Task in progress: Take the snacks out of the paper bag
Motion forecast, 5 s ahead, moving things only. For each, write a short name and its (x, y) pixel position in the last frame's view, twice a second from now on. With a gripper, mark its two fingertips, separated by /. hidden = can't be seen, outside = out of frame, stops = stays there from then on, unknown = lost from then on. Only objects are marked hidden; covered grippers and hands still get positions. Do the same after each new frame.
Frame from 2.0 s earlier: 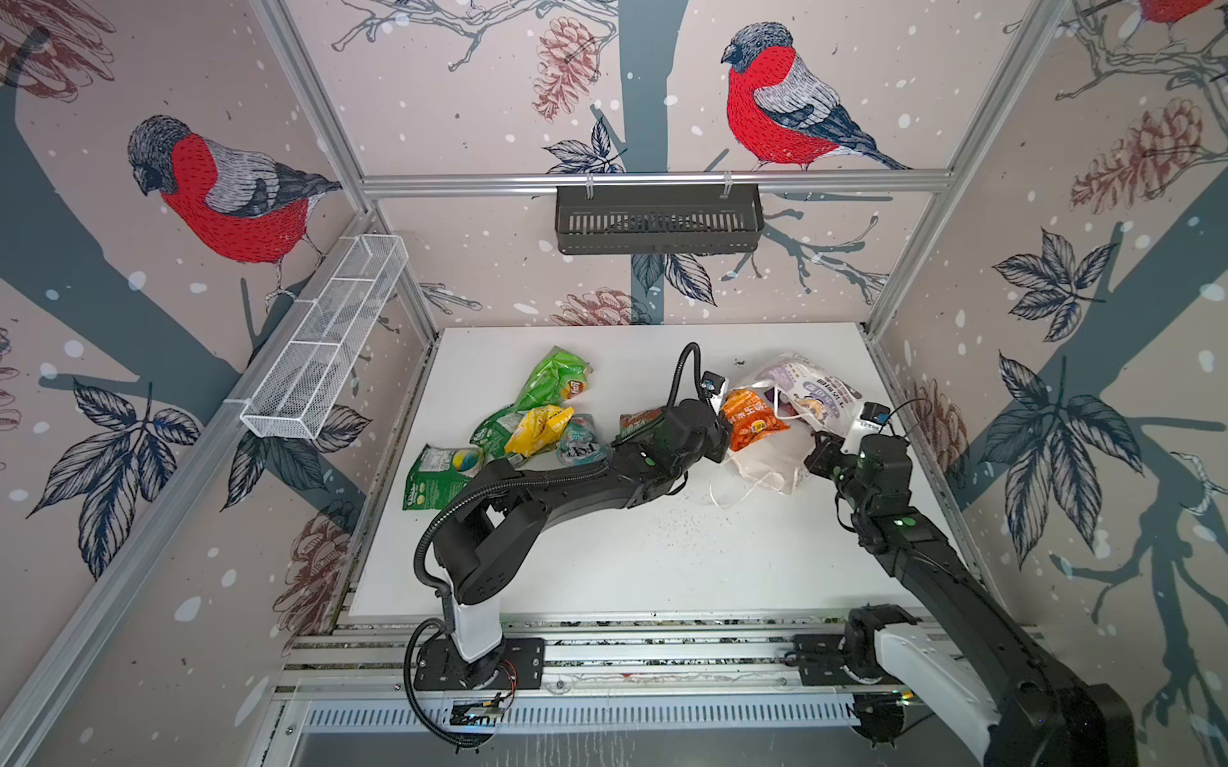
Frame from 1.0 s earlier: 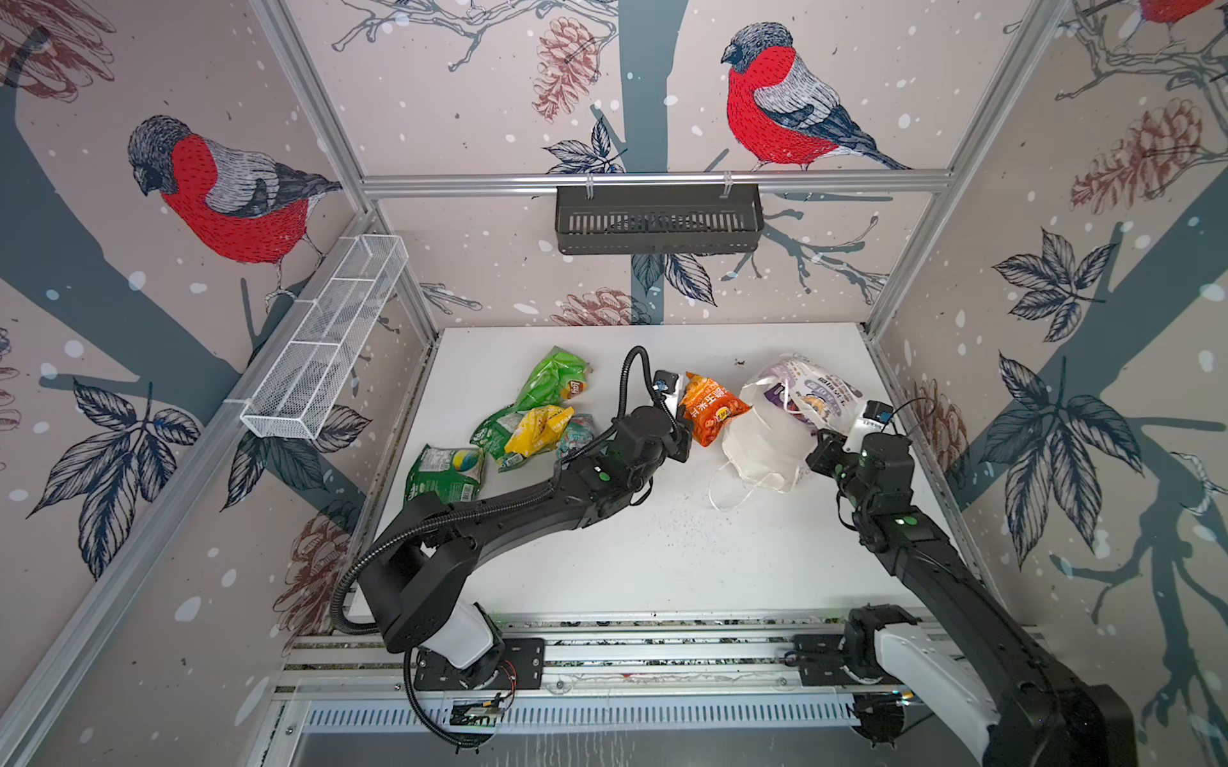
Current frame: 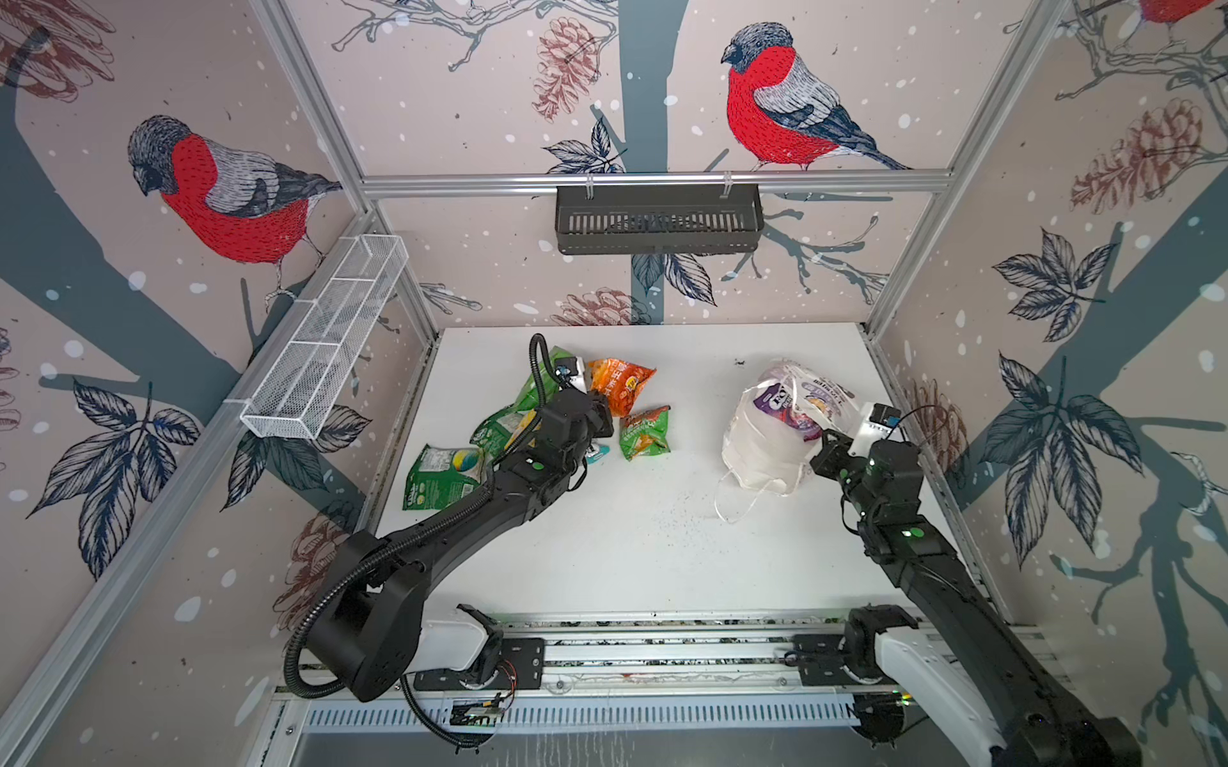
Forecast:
white printed paper bag: (789, 424) (789, 426) (789, 426) (788, 425) (778, 420) (755, 412) (744, 424) stops
purple snack packet: (777, 401) (775, 403) (775, 403) (775, 402) (771, 400) (762, 399) hidden (729, 408) hidden hidden hidden
robot's left gripper: (596, 393)/(598, 393) (574, 397)/(576, 397) (577, 400)/(588, 398) (582, 397)/(624, 397) (594, 410)/(638, 414) (619, 423)/(663, 432) (632, 432)/(674, 444) (641, 455)/(680, 473) (697, 478)/(727, 504) (725, 472)/(753, 498) (735, 463)/(762, 487)
robot's right gripper: (825, 429)/(825, 429) (824, 434)/(824, 434) (824, 434)/(824, 434) (824, 434)/(824, 434) (823, 427)/(823, 427) (787, 420)/(787, 420) (769, 440)/(769, 440) stops

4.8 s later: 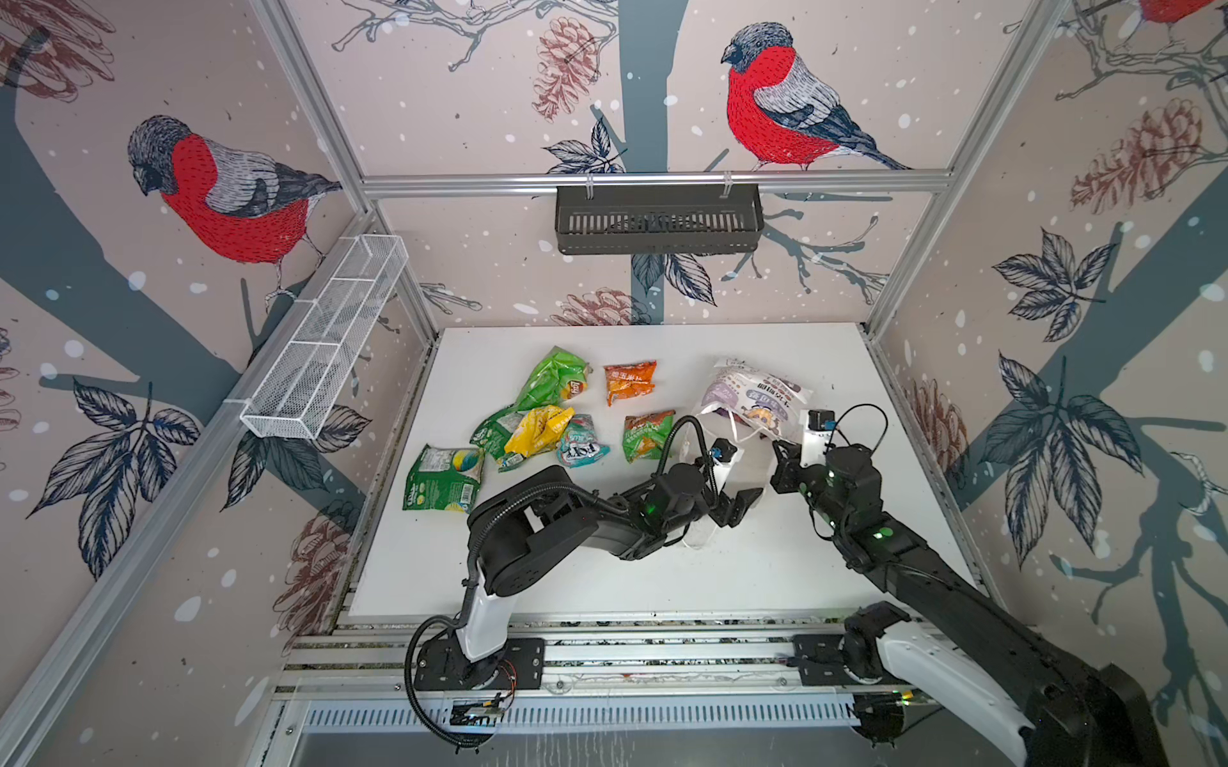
purple snack packet: hidden (727, 422) (731, 422) (735, 422) (739, 422) (745, 423) (751, 425) stops
robot's left gripper: (734, 465)/(761, 490) (726, 448)/(755, 470) (733, 433)/(767, 457) (737, 435)/(769, 460) (739, 444)/(767, 468) (746, 439)/(776, 466) (752, 428)/(787, 455) (774, 431)/(808, 460) (779, 438)/(791, 447) (776, 442)/(780, 445) (768, 442)/(771, 445)

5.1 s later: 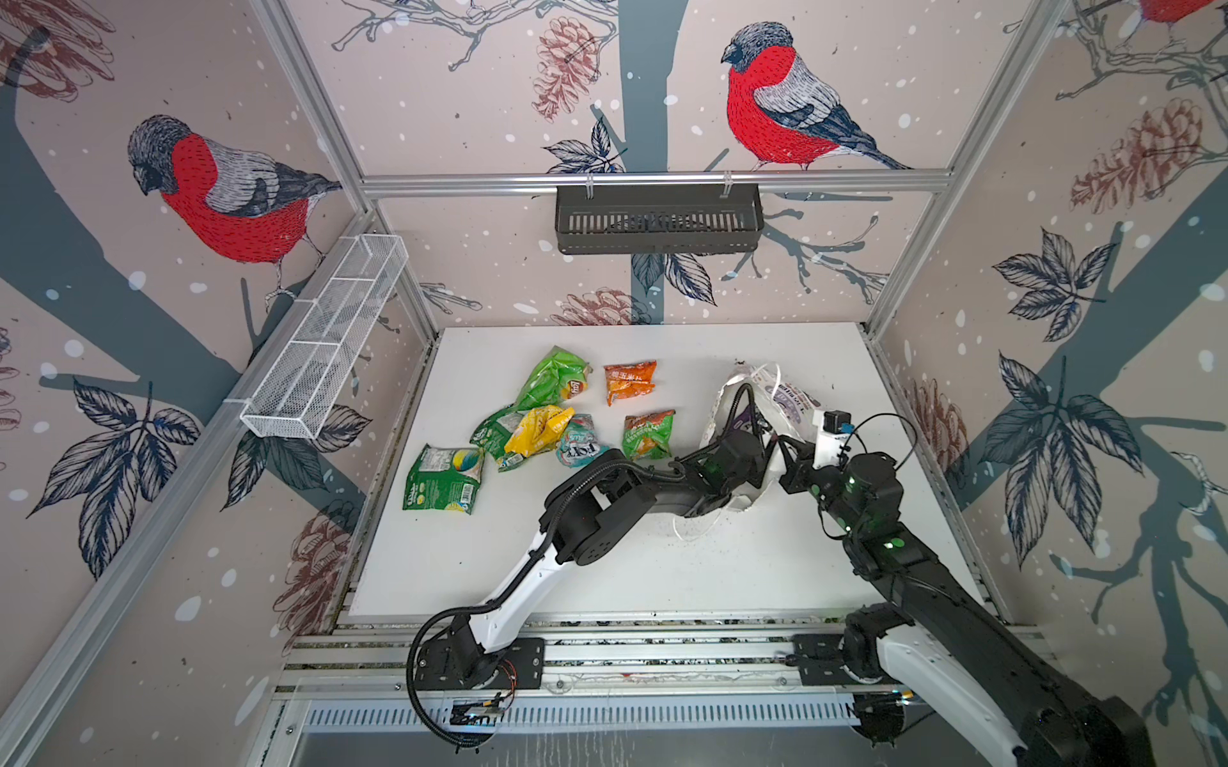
white printed paper bag: (764, 428) (767, 426) (773, 424) (772, 421) (760, 414) (734, 392) (708, 370) (700, 368) (727, 395) (723, 397) (728, 387)
purple snack packet: (758, 426) (762, 433) (766, 439) (761, 439) (744, 433) (711, 423) (679, 414) (670, 412) (672, 416) (660, 408) (629, 389)
robot's left gripper: (766, 443)/(769, 445) (762, 442)/(765, 445) (761, 442)/(765, 444) (747, 445)/(751, 448) (735, 437)/(739, 439) (707, 423)/(711, 426) (665, 417)/(669, 419) (656, 419)/(660, 420) (659, 426)/(663, 428) (648, 417)/(652, 418) (615, 401)/(619, 402)
robot's right gripper: (780, 436)/(780, 436) (787, 435)/(787, 435) (793, 437)/(793, 437) (796, 440)/(796, 440) (791, 432)/(791, 432) (785, 413)/(785, 413) (775, 402)/(775, 402) (771, 397)/(771, 397) (762, 390)/(762, 390) (763, 392)/(763, 392) (775, 378)/(775, 378)

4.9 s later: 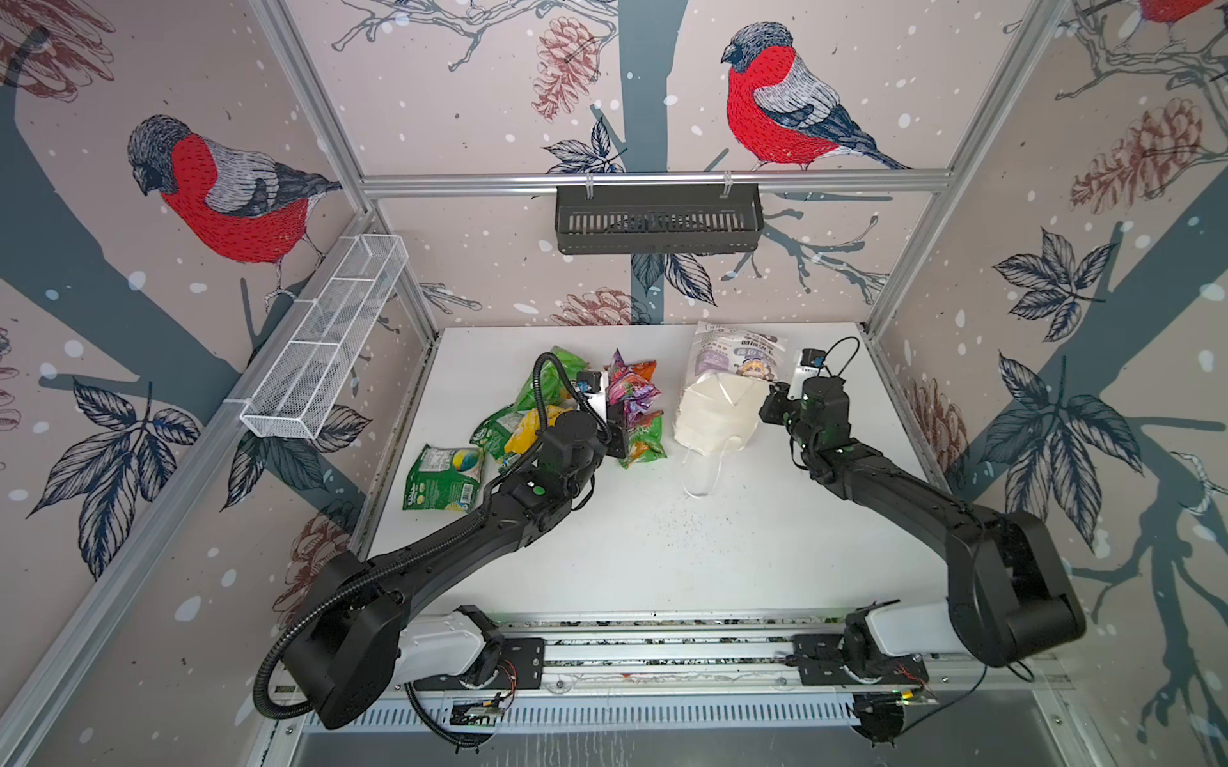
orange snack packet: (629, 380) (629, 380) (629, 380) (629, 380) (632, 378) (637, 359) (643, 343) stops
small green and red snack packet: (643, 437) (642, 437) (641, 437) (639, 439) (639, 439) (645, 454) (649, 463) stops
robot's left gripper: (618, 403)/(622, 403) (616, 404)/(620, 405) (617, 406)/(621, 407) (607, 400)/(611, 401) (616, 399)/(619, 400) (610, 401)/(620, 402) (606, 389)/(625, 390) (568, 404)/(612, 410) (529, 418)/(579, 420) (483, 448)/(532, 444) (458, 450)/(510, 440)
robot's right gripper: (774, 382)/(774, 382) (767, 374)/(792, 380) (774, 373)/(819, 384) (797, 402)/(842, 415) (811, 417)/(857, 432) (812, 419)/(857, 434) (810, 421)/(856, 435) (811, 426)/(856, 441) (822, 428)/(868, 445) (853, 426)/(901, 450) (869, 430)/(917, 457)

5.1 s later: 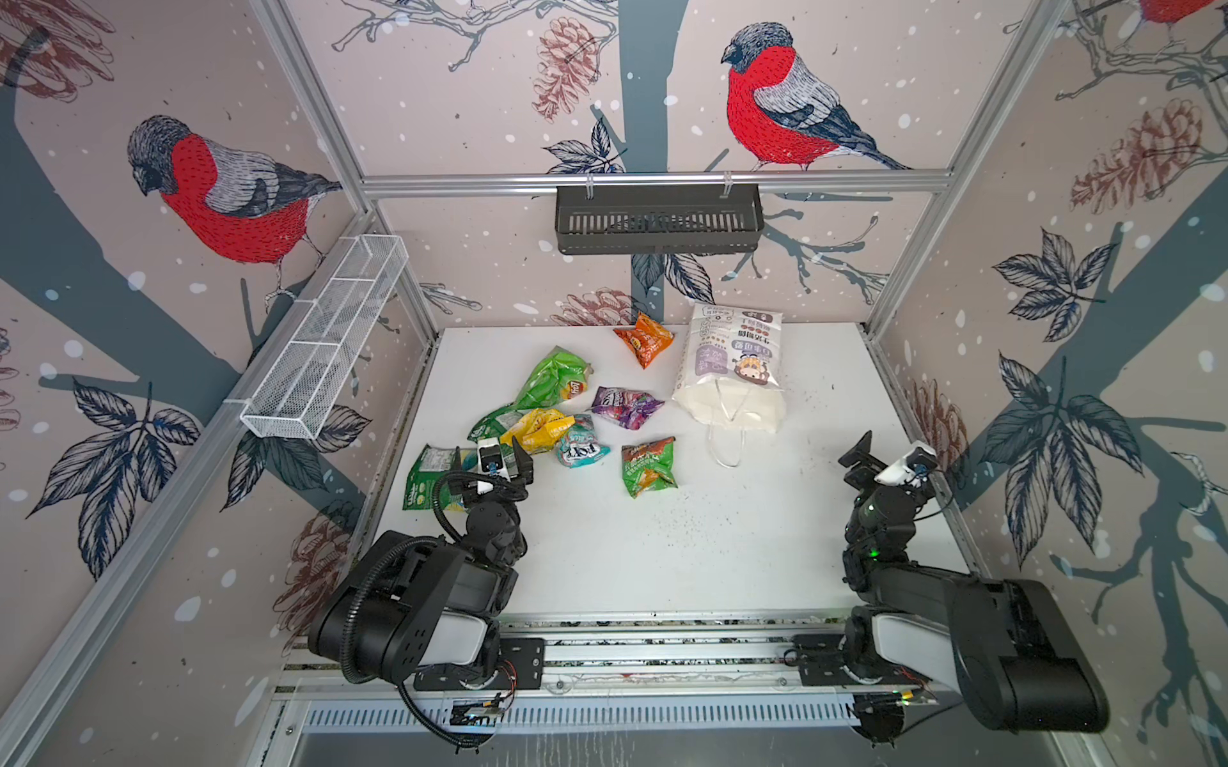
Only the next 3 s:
robot's right gripper: (870, 431)/(917, 458) (856, 429)/(902, 450) (832, 424)/(881, 439) (826, 412)/(874, 426) (827, 427)/(875, 442) stops

